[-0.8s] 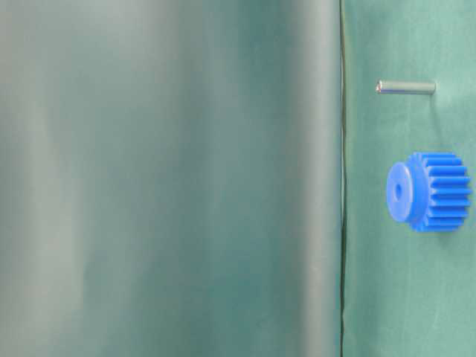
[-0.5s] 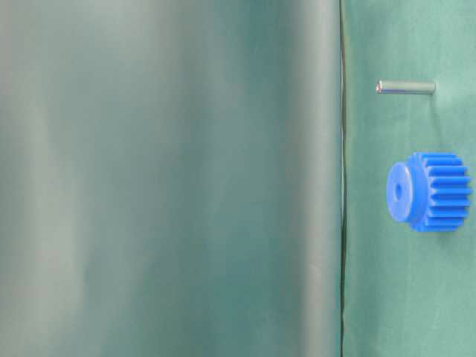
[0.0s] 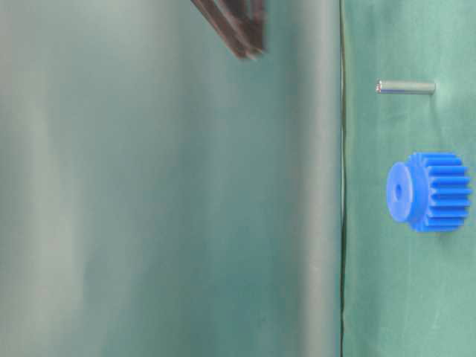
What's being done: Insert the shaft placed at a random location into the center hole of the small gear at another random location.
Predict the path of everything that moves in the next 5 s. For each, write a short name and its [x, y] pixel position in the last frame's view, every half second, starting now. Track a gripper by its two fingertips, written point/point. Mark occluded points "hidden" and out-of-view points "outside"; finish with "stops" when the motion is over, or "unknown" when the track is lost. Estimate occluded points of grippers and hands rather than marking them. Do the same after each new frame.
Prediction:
silver metal shaft: [406, 87] [406, 87] [403, 88] [398, 89] [352, 93] [326, 97] [329, 176] [333, 203] [370, 200] [353, 199] [352, 198]
black two-finger gripper: [259, 55]/[244, 57] [341, 80]/[322, 79] [387, 97]/[372, 95] [382, 101]/[375, 99] [334, 104]/[329, 102] [308, 111]/[304, 108] [309, 191]/[306, 188] [313, 219]/[309, 216] [351, 219]/[345, 216] [334, 216]/[329, 214] [333, 214]/[327, 212]

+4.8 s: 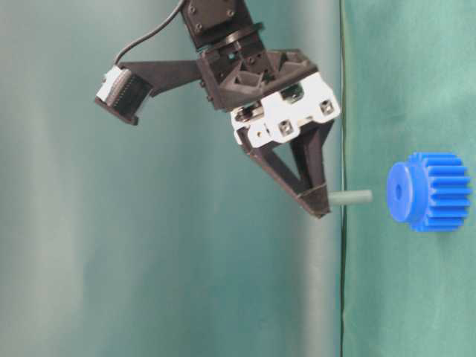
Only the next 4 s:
silver metal shaft: [343, 199] [366, 196] [389, 194] [407, 193] [414, 192] stops
black two-finger gripper: [324, 215]/[318, 213] [346, 213]/[340, 210] [369, 210]/[363, 208] [388, 207]/[381, 205] [394, 207]/[387, 205] [388, 211]/[370, 203] [366, 189]/[340, 180] [321, 119]/[300, 120] [276, 49]/[260, 60]

